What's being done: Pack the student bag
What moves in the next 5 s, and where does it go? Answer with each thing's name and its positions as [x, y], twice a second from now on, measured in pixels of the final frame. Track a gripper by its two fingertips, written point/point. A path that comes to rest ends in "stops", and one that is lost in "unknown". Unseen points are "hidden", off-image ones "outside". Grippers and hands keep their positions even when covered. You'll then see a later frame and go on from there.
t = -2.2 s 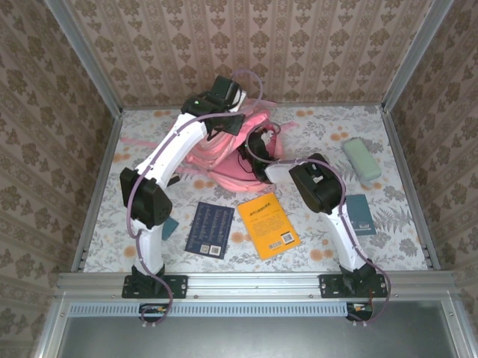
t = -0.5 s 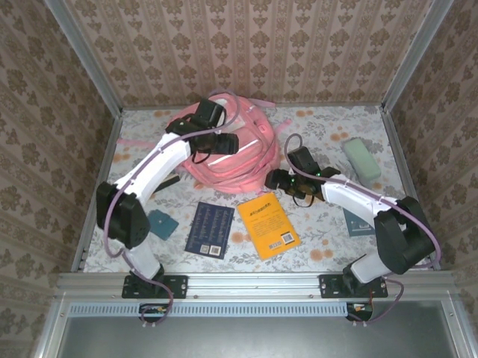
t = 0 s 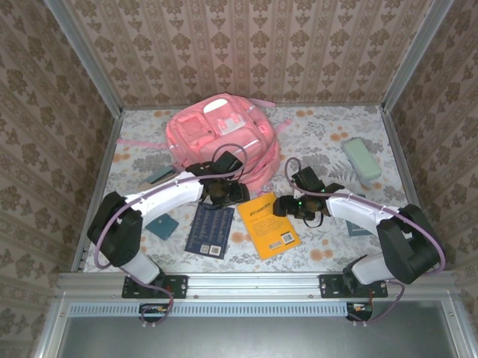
yellow book: [269, 225] [269, 225] [270, 225] [265, 222] [263, 218] [273, 206] [286, 198] [294, 195] [282, 171] [261, 142] [251, 133]
robot's left gripper: [229, 204]/[244, 200] [240, 224]/[254, 219] [247, 229]/[254, 227] [243, 223]/[248, 221] [245, 220]/[250, 219] [247, 201]/[259, 202] [246, 164]/[258, 169] [251, 168]/[253, 169] [252, 142]/[252, 142] [251, 123]/[251, 123] [253, 124]/[253, 124]
robot's right gripper: [276, 212]/[294, 215] [277, 219]/[294, 221] [275, 225]/[291, 226] [274, 221]/[283, 225] [263, 219]/[266, 221] [275, 209]/[276, 211] [287, 201]/[289, 203] [295, 201]/[297, 203] [288, 182]/[290, 183] [255, 142]/[256, 144] [244, 129]/[245, 132]

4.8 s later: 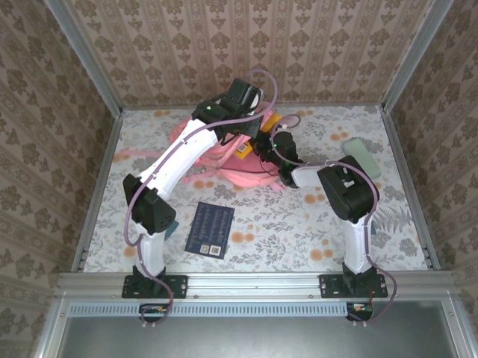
navy blue book: [210, 230] [210, 230] [210, 230] [210, 230] [210, 230] [211, 230] [214, 229] [218, 227] [222, 225] [221, 223] [219, 223]
robot's left gripper: [252, 124]/[252, 124] [253, 126]/[253, 126] [250, 131]/[250, 131] [234, 141]/[243, 142] [191, 178]/[206, 177] [184, 229]/[199, 224] [199, 236]/[211, 230] [204, 237]/[211, 234] [207, 236]/[209, 235] [203, 236]/[206, 236] [198, 234]/[205, 232]
robot's right gripper: [247, 134]/[248, 136] [243, 129]/[248, 138] [255, 143]/[261, 152] [262, 173]/[272, 177] [244, 213]/[253, 213] [235, 239]/[243, 239] [232, 235]/[241, 236] [241, 227]/[250, 228] [235, 227]/[244, 228] [232, 224]/[238, 226] [229, 218]/[239, 218]

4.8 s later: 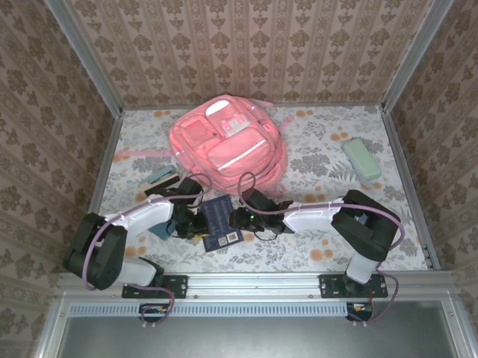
navy blue book: [219, 223] [219, 223] [219, 223] [216, 223] [215, 222] [234, 214] [274, 197] [309, 189] [307, 189] [304, 188] [303, 187]
robot's left gripper: [201, 237]/[205, 235] [195, 227]/[200, 225] [199, 230]/[201, 230] [197, 233]/[198, 232] [199, 233]/[200, 232] [198, 216]/[207, 213] [222, 173]/[234, 174] [249, 162]/[259, 166] [259, 163]/[268, 167] [266, 168]/[269, 170] [269, 171]/[271, 172]
robot's right gripper: [231, 222]/[239, 224] [227, 213]/[237, 213] [227, 219]/[237, 219] [224, 215]/[230, 217] [212, 219]/[215, 220] [233, 214]/[234, 214] [286, 196]/[288, 196] [313, 191]/[314, 192] [310, 192]/[312, 193] [307, 188]/[309, 189] [306, 187]/[307, 188]

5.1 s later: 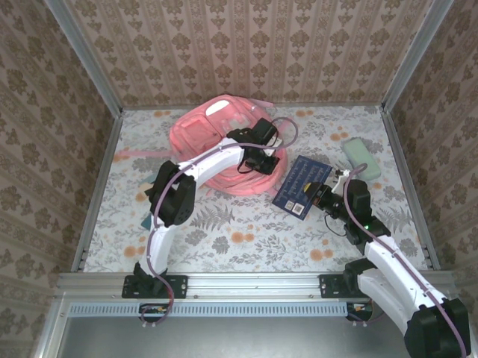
pink backpack: [229, 145] [230, 145] [235, 151] [240, 156] [240, 157] [240, 157] [240, 158] [240, 160] [239, 161] stops
navy blue book: [302, 187] [291, 175] hidden hidden [247, 147] hidden hidden hidden hidden hidden hidden
robot's left gripper: [270, 171]/[270, 171] [264, 141]/[264, 141] [260, 128]/[260, 128] [263, 131]/[263, 131] [264, 133]/[264, 133] [266, 135]/[266, 135] [268, 138]/[268, 138] [260, 145]/[260, 145] [259, 154]/[259, 154] [255, 156]/[255, 156] [249, 160]/[256, 161]
robot's right gripper: [306, 187]/[307, 188] [296, 175]/[296, 176] [266, 142]/[266, 144] [250, 137]/[253, 145] [257, 145]/[264, 155] [259, 160]/[264, 166] [246, 148]/[251, 154] [258, 154]/[265, 162] [293, 171]/[304, 180] [343, 186]/[359, 203] [356, 192]/[372, 213]

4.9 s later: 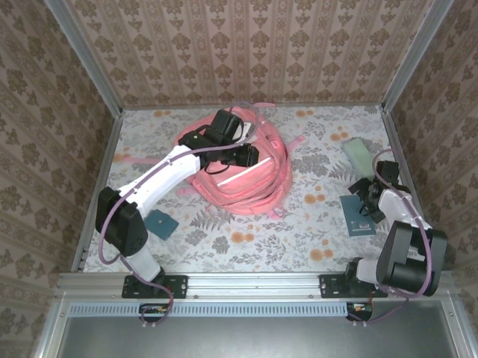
pink backpack: [236, 160] [235, 160] [234, 160] [235, 162] [239, 172] [240, 174] [240, 174] [236, 168] [231, 160] stops
small teal notebook: [358, 215] [332, 218] [311, 220] [302, 222] [301, 228] stops
robot's left gripper: [250, 158]/[256, 159] [246, 161]/[256, 163] [266, 183]/[277, 185] [274, 198]/[285, 199] [277, 212]/[286, 214] [279, 212]/[291, 216] [284, 224]/[294, 227] [276, 210]/[286, 212] [281, 209]/[290, 211] [284, 221]/[292, 222] [288, 223]/[291, 223]
robot's right gripper: [356, 193]/[373, 213] [349, 190]/[364, 212] [320, 196]/[336, 215] [308, 217]/[321, 230] [302, 229]/[313, 238] [304, 227]/[316, 236] [312, 225]/[324, 235] [308, 225]/[320, 234] [306, 223]/[317, 231] stops

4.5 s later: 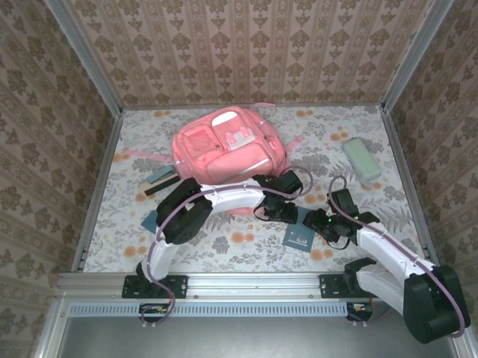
small teal notebook: [301, 229] [299, 227] [296, 224] [294, 223] [295, 220] [296, 218] stops
robot's right gripper: [305, 223]/[315, 231] [303, 224]/[314, 232] [297, 223]/[306, 230] [298, 218]/[305, 225] [297, 209]/[305, 214] [291, 205]/[298, 209] [294, 207]/[302, 212] [299, 204]/[311, 210] [300, 207]/[309, 211] [296, 202]/[307, 206] [297, 213]/[304, 215]

